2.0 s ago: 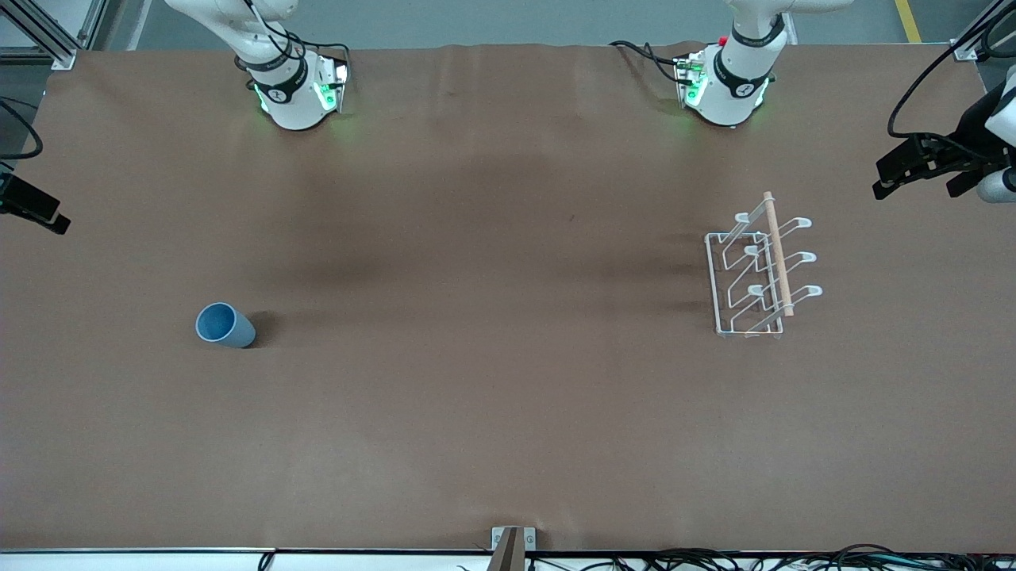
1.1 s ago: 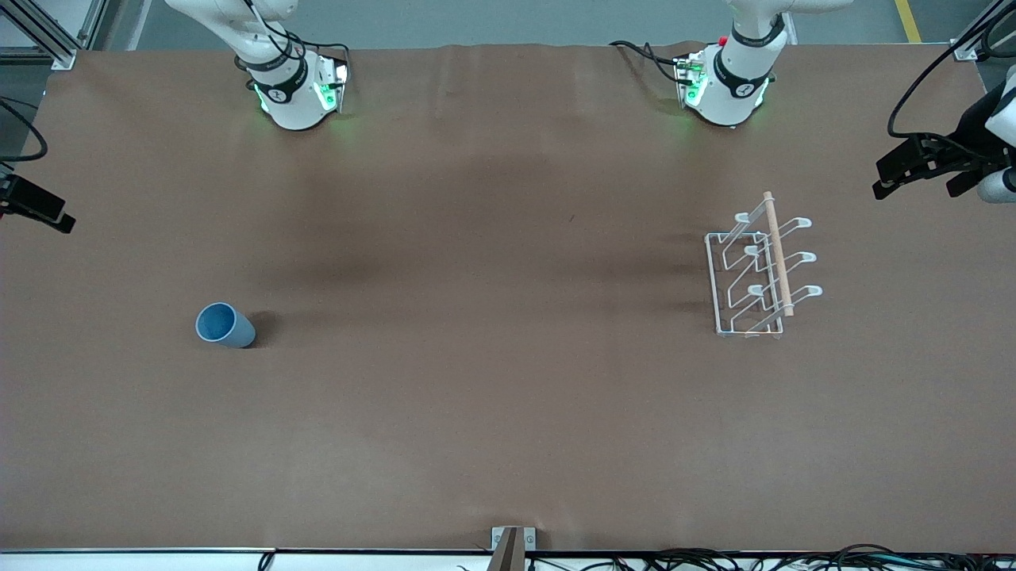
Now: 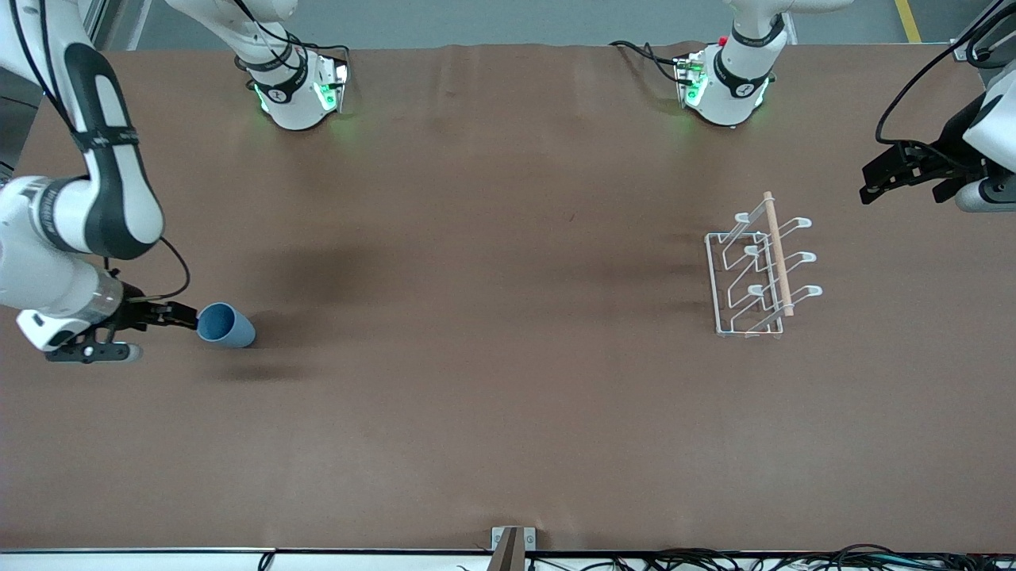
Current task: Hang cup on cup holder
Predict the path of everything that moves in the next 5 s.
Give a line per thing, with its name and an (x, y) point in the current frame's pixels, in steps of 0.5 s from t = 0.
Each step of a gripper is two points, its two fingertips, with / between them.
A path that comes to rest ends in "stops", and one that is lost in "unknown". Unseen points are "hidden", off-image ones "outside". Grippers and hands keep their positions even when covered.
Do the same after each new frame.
blue cup: (225, 325) (225, 325) (227, 325) (224, 326) (275, 304) (339, 277) (403, 249) (478, 224) (511, 221) stops
robot's left gripper: (866, 199)/(933, 197) (864, 200)/(932, 198) (855, 199)/(922, 198) (855, 199)/(922, 198) (854, 199)/(922, 199) (854, 200)/(921, 199) (852, 199)/(919, 199) (777, 177)/(843, 201) (650, 133)/(697, 180) (553, 156)/(580, 210) (521, 171)/(536, 226)
robot's right gripper: (145, 325)/(192, 324) (176, 325)/(219, 321) (193, 327)/(220, 325) (205, 328)/(207, 328) (180, 327)/(182, 327) (268, 295)/(270, 295) (384, 257)/(385, 256) (469, 225)/(469, 224) (503, 220)/(504, 220) stops

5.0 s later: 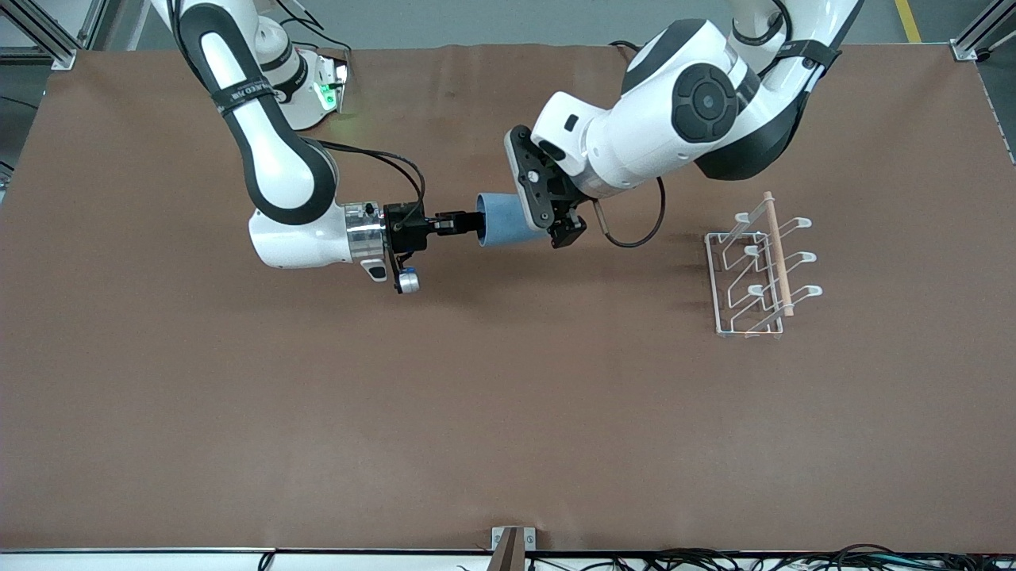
blue cup: (518, 219) (518, 219) (518, 219) (518, 219) (518, 219) (518, 219) (518, 219) (527, 219) (559, 225) (639, 224) (718, 235)
robot's left gripper: (521, 171)/(537, 226) (516, 182)/(525, 236) (512, 188)/(520, 243) (511, 192)/(519, 246) (507, 193)/(515, 245) (507, 202)/(513, 245) (507, 203)/(514, 245) (522, 207)/(528, 249) (553, 213)/(559, 254) (643, 206)/(650, 247) (727, 215)/(735, 256)
robot's right gripper: (504, 217)/(505, 217) (504, 217)/(505, 217) (504, 217)/(505, 217) (506, 217)/(507, 217) (506, 217)/(506, 217) (505, 217)/(506, 217) (505, 217)/(506, 217) (504, 219)/(506, 219) (439, 256)/(443, 262) (275, 290)/(296, 300) (106, 280)/(153, 291)

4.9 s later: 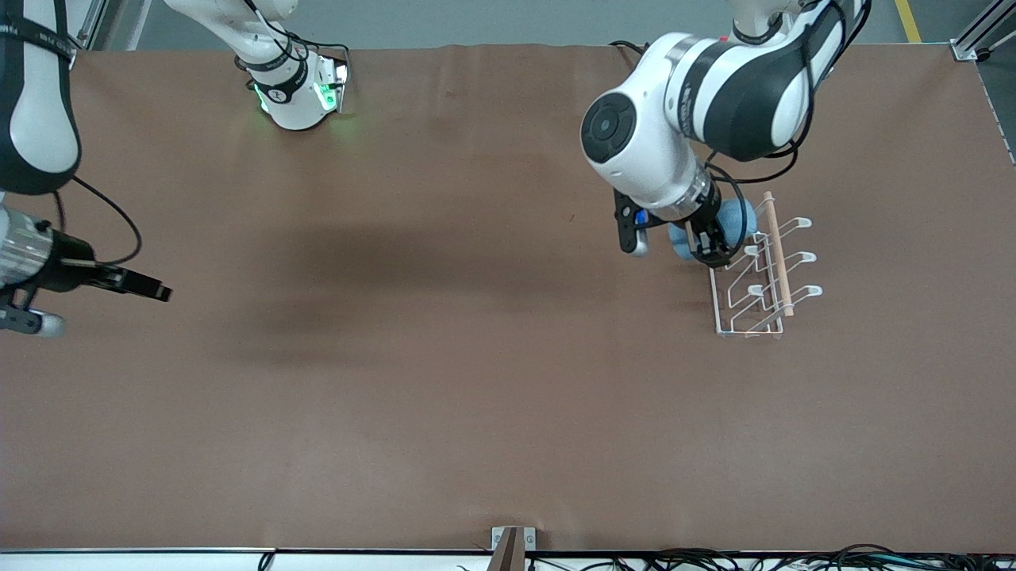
blue cup: (713, 230) (748, 262) (763, 283) (759, 287) (745, 296) (737, 300) hidden (737, 298) stops
robot's left gripper: (717, 210)/(726, 251) (762, 246)/(764, 286) (784, 265)/(783, 305) (783, 270)/(783, 307) (783, 260)/(789, 301) (789, 260)/(804, 306) (792, 269)/(830, 308) (811, 261)/(877, 271) (831, 220)/(897, 220) (848, 202)/(917, 201) (878, 196)/(948, 192)
robot's right gripper: (125, 284)/(169, 294) (30, 233)/(87, 246) outside/(57, 208) (1, 193)/(60, 209) (2, 193)/(61, 209) outside/(57, 213) stops

